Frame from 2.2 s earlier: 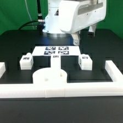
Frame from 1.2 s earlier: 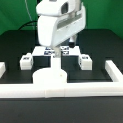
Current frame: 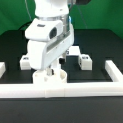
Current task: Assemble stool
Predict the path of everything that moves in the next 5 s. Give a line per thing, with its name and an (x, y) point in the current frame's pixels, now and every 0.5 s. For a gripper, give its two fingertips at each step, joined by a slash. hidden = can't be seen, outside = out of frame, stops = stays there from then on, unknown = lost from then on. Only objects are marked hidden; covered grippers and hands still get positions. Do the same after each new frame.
round white stool seat: (50, 78) (50, 77) (51, 77) (59, 77) (70, 77) (92, 77) (97, 77) (97, 76) stops
gripper: (50, 74)/(60, 64) (50, 79)/(60, 69) (53, 76)/(58, 71) (53, 76)/(58, 71) (73, 75)/(77, 70) (96, 75)/(99, 70) (99, 75)/(102, 70) (94, 74)/(102, 65) (87, 64)/(95, 57) (82, 64)/(91, 57) (78, 62)/(95, 58)

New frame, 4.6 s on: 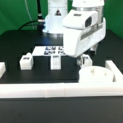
white stool leg with tags: (85, 62) (85, 62) (85, 62) (85, 62) (85, 62) (85, 62) (85, 62) (86, 62) (88, 55) (90, 54) (92, 52)
gripper: (82, 64)/(91, 57) (78, 63)/(95, 58) (79, 61)/(99, 59) (77, 60)/(97, 60) (75, 60)/(95, 60) (77, 61)/(96, 60) (76, 61)/(95, 61) (81, 62)/(91, 61) (83, 52)/(93, 52) (84, 55)/(94, 54) (87, 48)/(97, 47)

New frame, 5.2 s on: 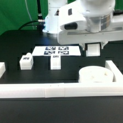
white stool leg with tags: (93, 50) (96, 50) (98, 46) (101, 45) (104, 49) (107, 52) (106, 56) (105, 60) (108, 60) (109, 60) (111, 59)
gripper: (87, 50)/(98, 49) (89, 50)/(100, 48) (91, 41)/(103, 39) (94, 42)/(106, 41) (102, 46)/(113, 46) (100, 49)/(111, 48) (103, 54)/(113, 53) (98, 56)/(107, 56) (101, 56)/(110, 56) (102, 56)/(112, 56) (105, 55)/(114, 55)

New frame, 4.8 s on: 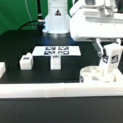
white stool leg with tags: (111, 59) (111, 59) (110, 62) (110, 63) (110, 64) stops
gripper: (104, 56)/(114, 56) (105, 56)/(114, 55) (103, 59)/(112, 59) (102, 61)/(111, 61) (99, 60)/(117, 59) (102, 46)/(120, 46) (103, 48)/(121, 47) (106, 53)/outside (107, 53)/outside (106, 55)/(117, 49) (110, 56)/(112, 50)

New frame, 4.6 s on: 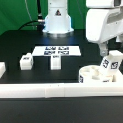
white stool leg with tags: (111, 64) (111, 64) (111, 64) (111, 64) (110, 64) (109, 65) (107, 65) (108, 65) (109, 66) stops
gripper: (106, 55)/(116, 49) (112, 57)/(110, 50) (114, 60)/(105, 52) (116, 60)/(103, 53) (111, 59)/(105, 55) (107, 59)/(105, 55) (103, 59)/(107, 56) (101, 58)/(110, 56) (102, 57)/(113, 57) (103, 57)/(116, 58) (107, 56)/(117, 58)

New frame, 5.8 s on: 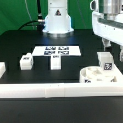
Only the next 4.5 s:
gripper: (110, 54)/(119, 59) (108, 45)/outside (109, 49)/outside (108, 50)/outside (107, 54)/outside (105, 57)/(121, 51) (109, 61)/(114, 55) (110, 63)/(107, 56) (107, 62)/(106, 58) (105, 62)/(108, 58)

